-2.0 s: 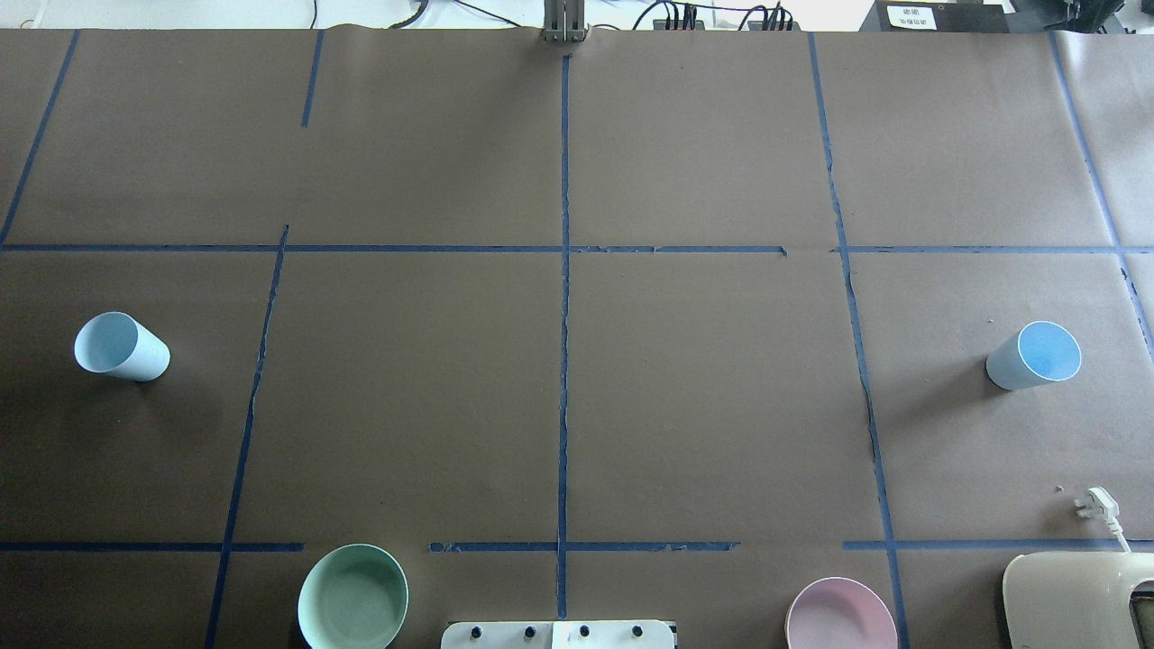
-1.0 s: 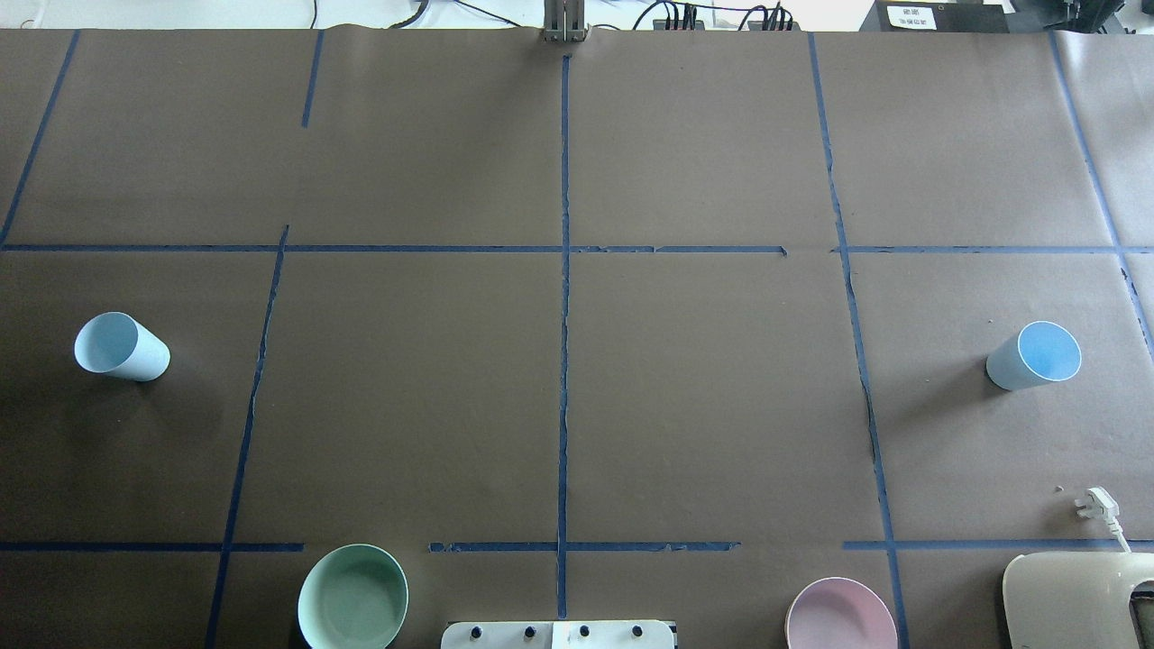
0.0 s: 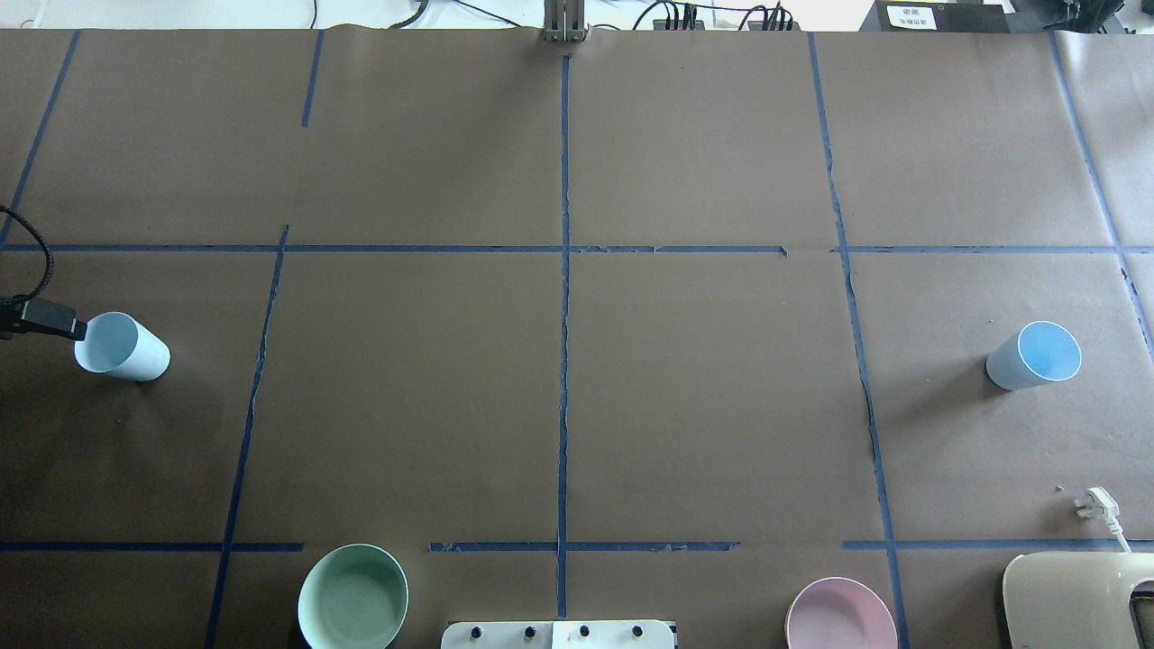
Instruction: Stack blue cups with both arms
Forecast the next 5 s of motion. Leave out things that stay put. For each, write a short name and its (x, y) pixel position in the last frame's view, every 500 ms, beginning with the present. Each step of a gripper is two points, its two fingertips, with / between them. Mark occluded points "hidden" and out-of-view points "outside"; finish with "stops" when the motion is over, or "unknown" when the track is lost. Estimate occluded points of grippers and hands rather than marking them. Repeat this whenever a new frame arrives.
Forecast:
pale blue cup: (121, 346) (119, 350) (118, 353) (159, 334) (292, 304) (464, 312) (547, 329) (554, 335) (560, 340) stops
robot's left gripper: (25, 333)/(91, 334) (49, 354)/(116, 353) (82, 362)/(115, 361) (127, 352)/(131, 352) (275, 299)/(278, 299) (463, 323)/(466, 323) (537, 346)/(542, 346) (513, 343)/(560, 341) (363, 282)/(436, 294) (39, 202)/(108, 231) outside

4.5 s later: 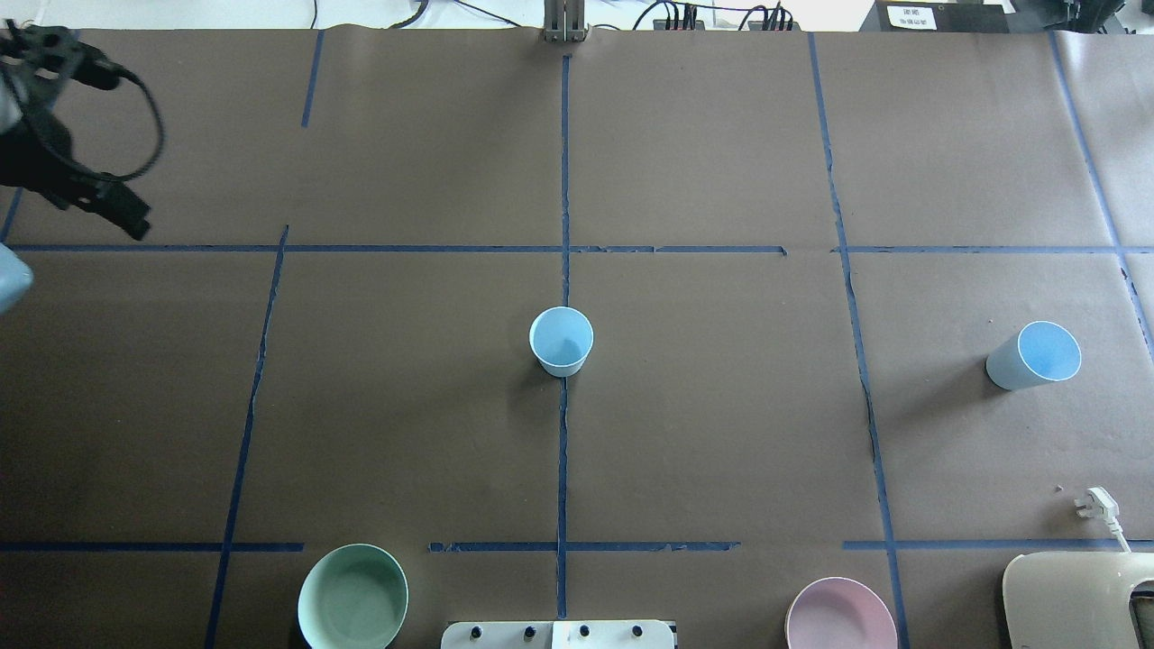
blue cup: (1033, 355) (1033, 355) (1033, 355) (1033, 355) (1033, 355) (1031, 353) (986, 323) (885, 286) (713, 269) (607, 307) (559, 330)
robot's left gripper: (72, 206)/(142, 234) outside outside outside outside outside outside outside outside stops
robot's right gripper: outside outside (1141, 312)/outside (1073, 329)/(1142, 330) (1049, 354)/(1116, 351) (1039, 347)/(1066, 345) (1031, 336)/(1033, 336) (906, 281)/(909, 282) (725, 273)/(728, 274) (604, 316)/(607, 317) (582, 331)/(586, 333)

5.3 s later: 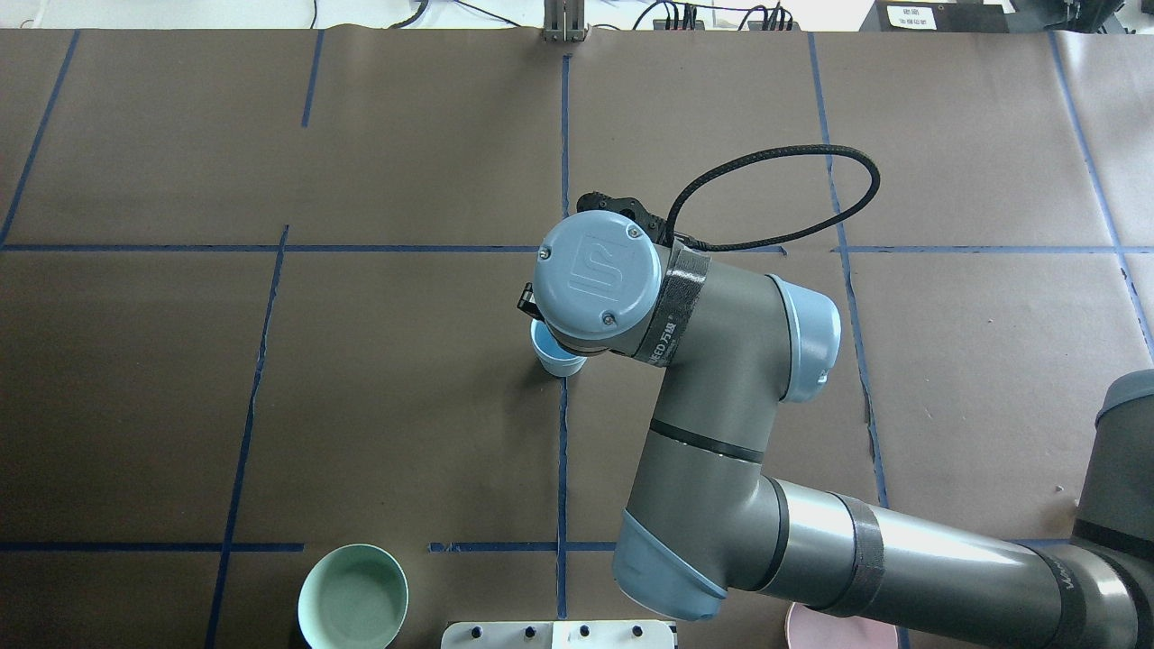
robot's right gripper: (576, 327)/(592, 334) (576, 293)/(645, 316) (766, 220)/(843, 228) (1074, 239)/(1145, 226) outside outside stops

